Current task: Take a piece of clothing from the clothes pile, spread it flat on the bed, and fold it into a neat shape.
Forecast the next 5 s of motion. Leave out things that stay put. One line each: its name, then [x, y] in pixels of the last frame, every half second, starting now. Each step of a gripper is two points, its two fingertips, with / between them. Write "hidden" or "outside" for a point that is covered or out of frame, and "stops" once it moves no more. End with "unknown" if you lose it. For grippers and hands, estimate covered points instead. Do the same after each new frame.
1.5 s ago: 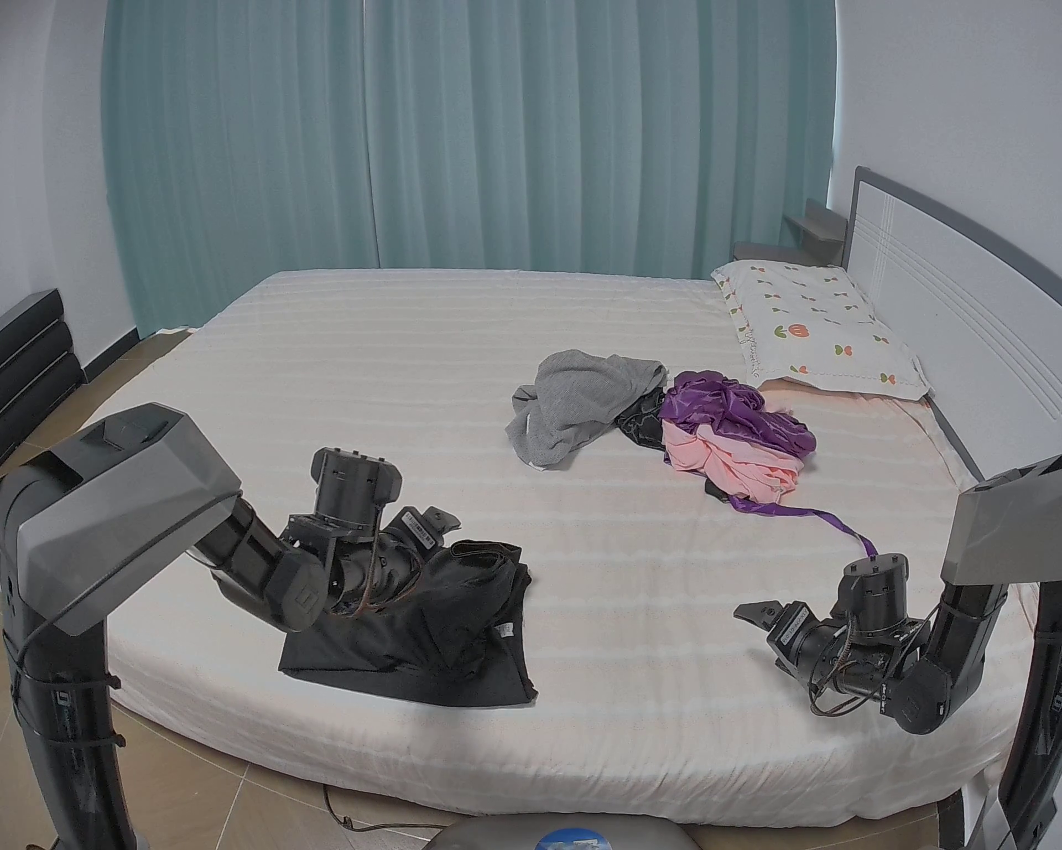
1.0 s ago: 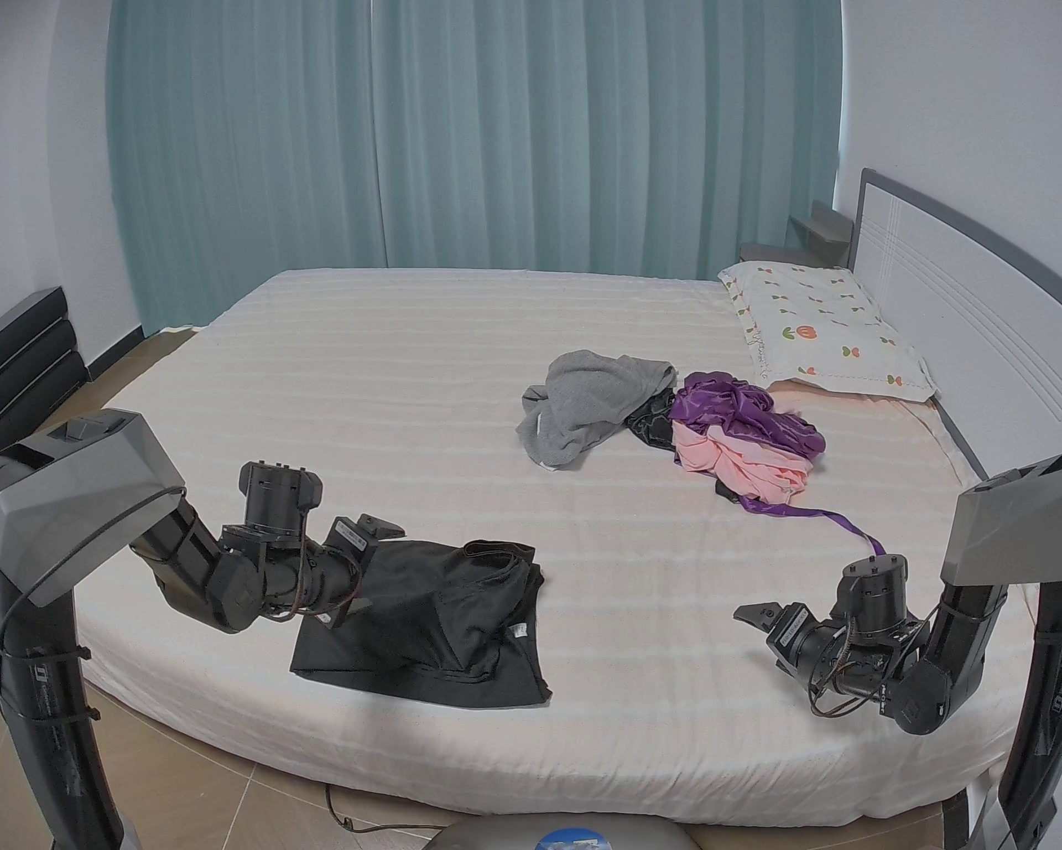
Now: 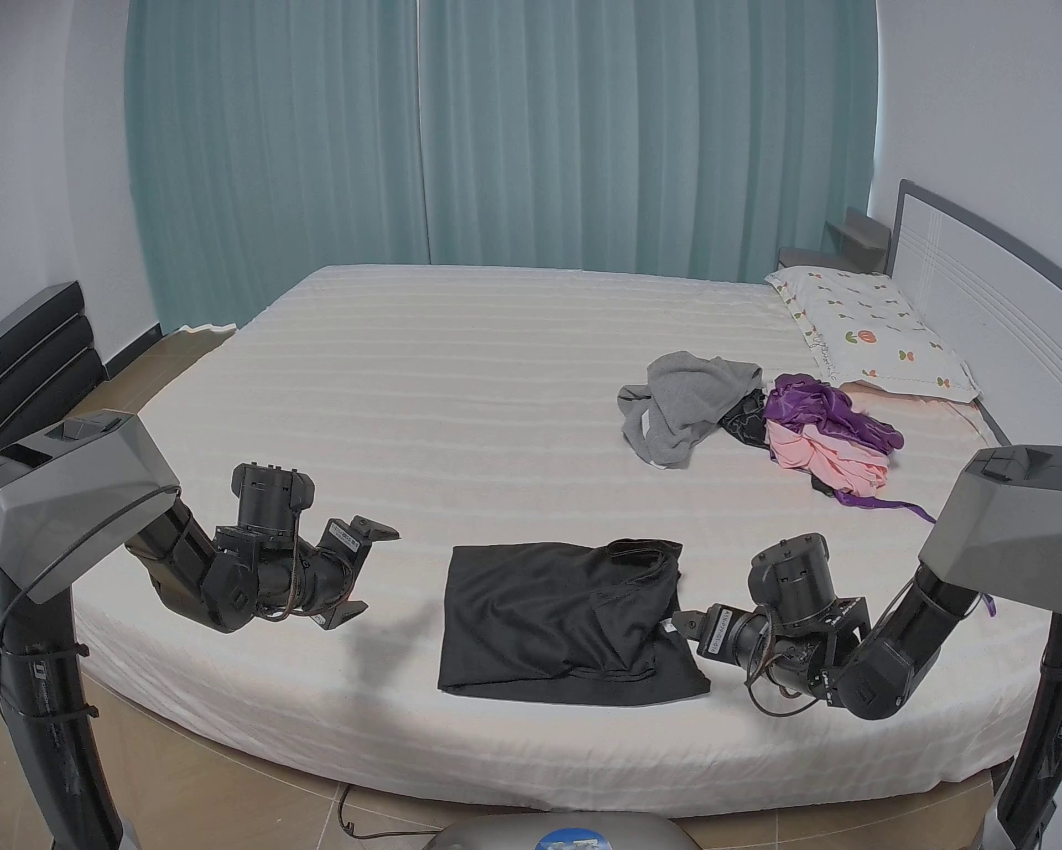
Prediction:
black garment: [569, 624] [599, 626] [630, 628] [654, 629] [655, 628] [655, 628] [656, 628] stops
robot's right gripper: [680, 618]/[751, 638] [664, 602]/[742, 611] [691, 600]/[765, 605] [748, 625]/[819, 631] [753, 607]/[823, 621] [696, 591]/[763, 610] [738, 620]/[742, 621] [789, 643]/[794, 644] [800, 654]/[806, 655] [761, 592]/[820, 614] [737, 540]/[786, 574]

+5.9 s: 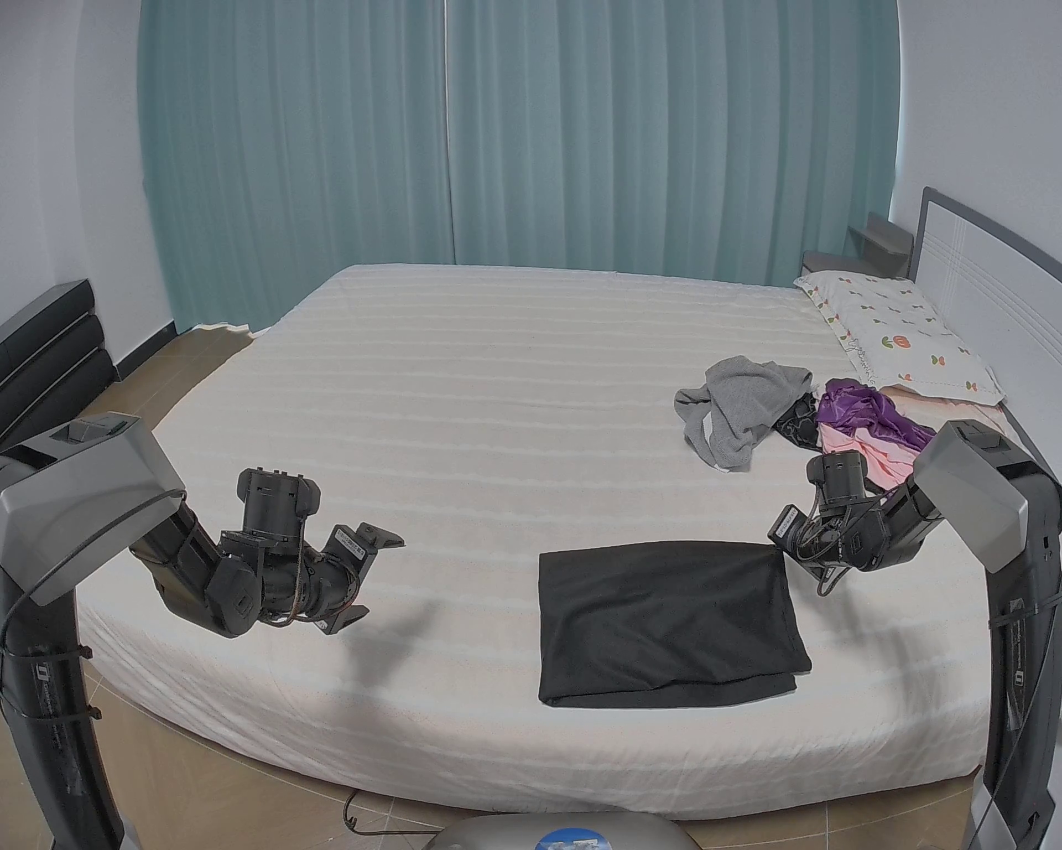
black garment: [667, 626] [667, 626] [630, 629] [600, 633] [590, 637] stops
robot's left gripper: [366, 609]/[400, 545] [366, 608]/[400, 544] [378, 606]/[414, 543] [403, 594]/[448, 538] [438, 578]/[493, 538] [462, 565]/[472, 558] [460, 558]/[463, 556] [460, 559]/[463, 557] [455, 558]/[459, 556] [434, 574]/[477, 538] [424, 572]/[465, 519]
robot's right gripper: [781, 546]/[783, 548] [760, 530]/[802, 566] [757, 524]/[803, 564] [730, 531]/[778, 570] [709, 536]/[759, 574] [702, 531]/[750, 569] [681, 533]/[729, 569] [668, 540]/[705, 566] [690, 546]/[693, 548] [678, 538]/[713, 562] [686, 599]/[740, 625]

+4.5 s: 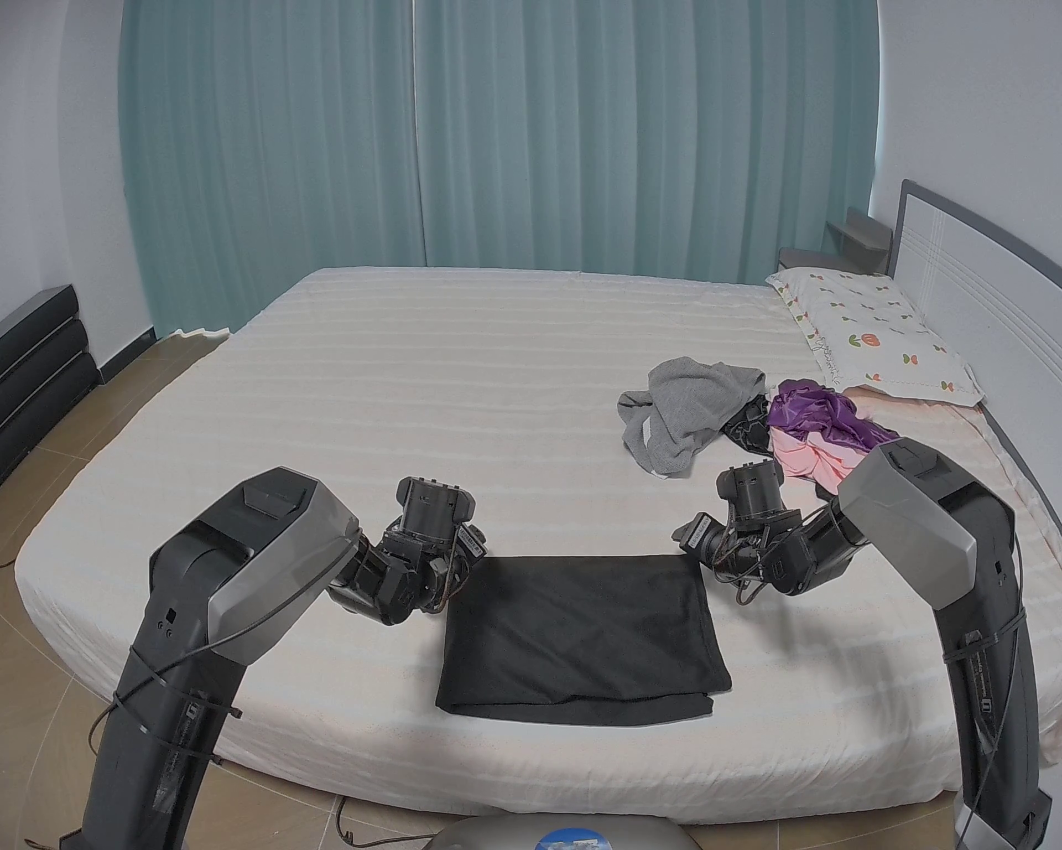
robot's left gripper: [434, 574]/[477, 538] [424, 572]/[465, 519] [416, 566]/[453, 508] stops
robot's right gripper: [678, 538]/[713, 562] [686, 599]/[740, 625] [693, 647]/[749, 662] [710, 664]/[733, 669] [728, 666]/[731, 666] [734, 663]/[737, 663] [705, 638]/[758, 651] [677, 542]/[729, 571] [662, 537]/[710, 570] [693, 552]/[696, 554] [695, 548]/[708, 557]

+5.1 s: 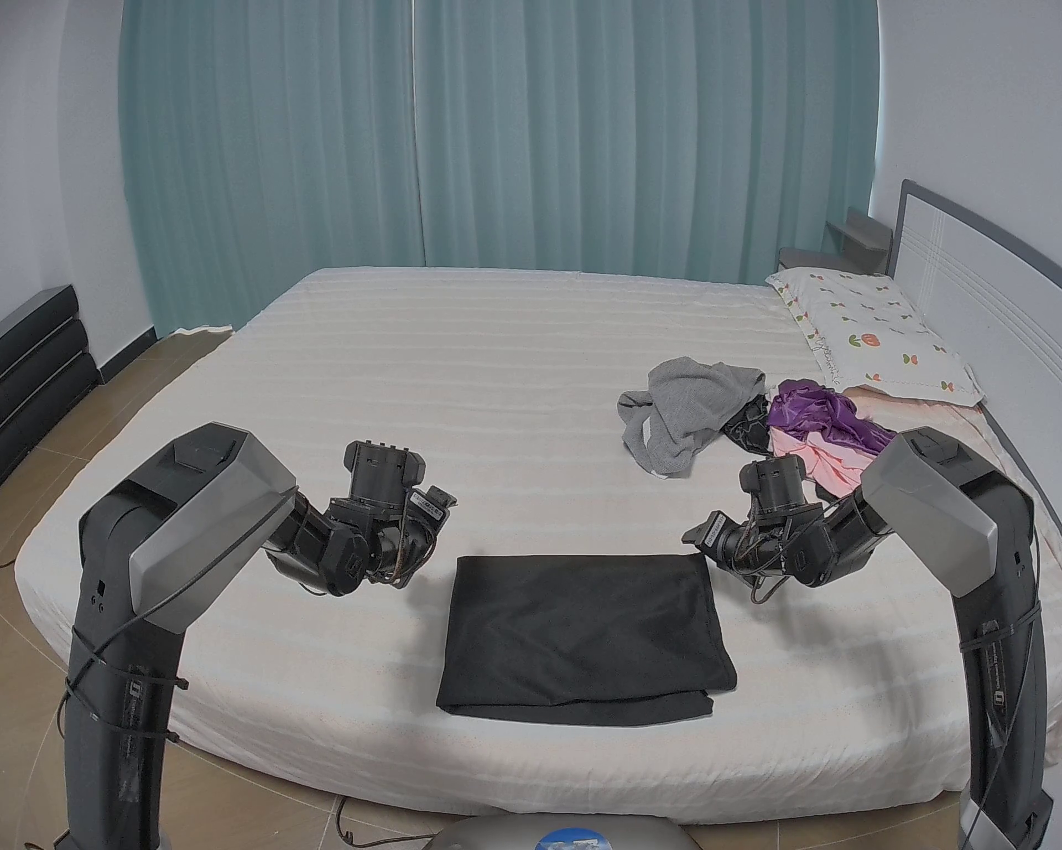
black garment: [584, 641] [584, 641] [584, 641] [584, 641] [583, 641] [580, 641] [582, 640] [581, 637] [569, 631] [563, 625] [563, 621]
robot's left gripper: [414, 563]/[451, 504] [418, 590]/[465, 538] [447, 620]/[508, 591] [444, 619]/[506, 589] [478, 606]/[484, 603] [467, 604]/[472, 602] [466, 600]/[470, 598] [455, 592]/[459, 590] [446, 586]/[450, 583] [440, 576]/[444, 573] [444, 575]/[448, 572]
robot's right gripper: [687, 540]/[719, 564] [701, 568]/[751, 607] [707, 574]/[751, 623] [708, 586]/[751, 634] [711, 586]/[754, 635] [719, 589]/[759, 640] stops

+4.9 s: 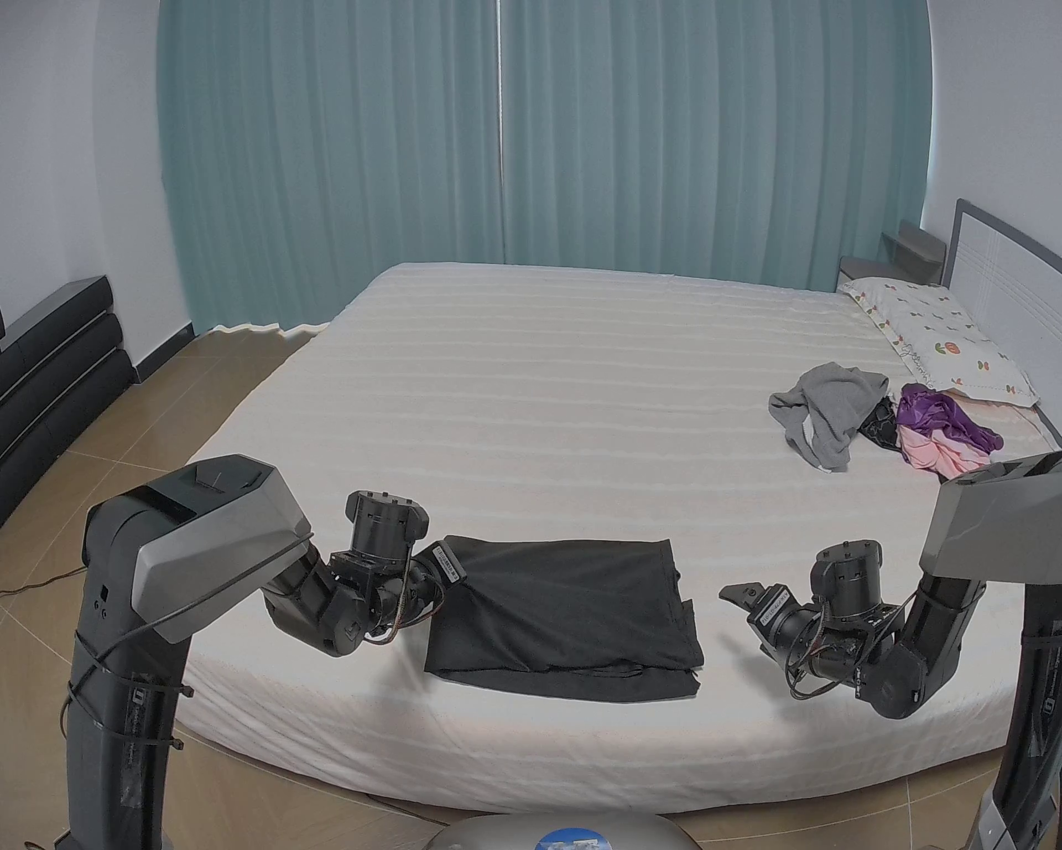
robot's left gripper: [442, 574]/[446, 571] [447, 581]/[461, 572] [418, 598]/[471, 554] [359, 541]/[409, 483] [232, 473]/[283, 402] [84, 487]/[135, 426] outside outside outside/[52, 691] [43, 704]/[114, 738] [46, 707]/[117, 741]
robot's right gripper: [725, 594]/[764, 645] [722, 597]/[761, 648] [718, 604]/[758, 654] [723, 588]/[768, 635] [828, 505]/[877, 548] [967, 560]/[1010, 577] [1041, 645]/outside outside [1029, 682]/outside [1020, 691]/outside [982, 732]/[1046, 679]

